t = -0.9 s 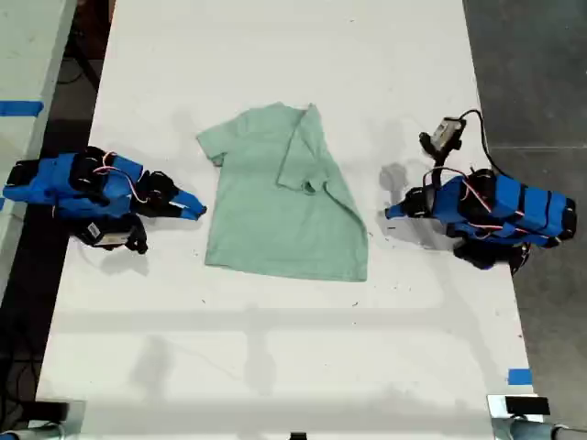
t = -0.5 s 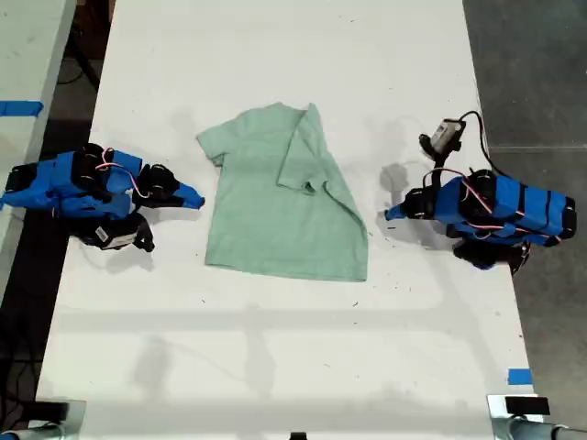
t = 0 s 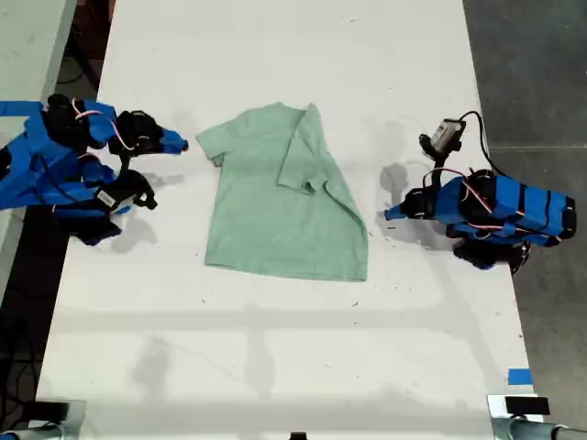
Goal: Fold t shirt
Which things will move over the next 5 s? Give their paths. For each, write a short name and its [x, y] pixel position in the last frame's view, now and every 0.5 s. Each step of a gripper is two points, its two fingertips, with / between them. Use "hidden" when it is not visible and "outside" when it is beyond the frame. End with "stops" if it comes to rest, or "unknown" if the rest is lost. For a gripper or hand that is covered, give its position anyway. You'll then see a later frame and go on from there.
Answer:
robot's left gripper: [190, 155]/[191, 154] [198, 128]/[213, 127] [200, 131]/[206, 131] [206, 121]/[206, 121] [268, 136]/[269, 136] [275, 157]/[284, 157] [189, 115]/[189, 114] [207, 192]/[207, 191] stops

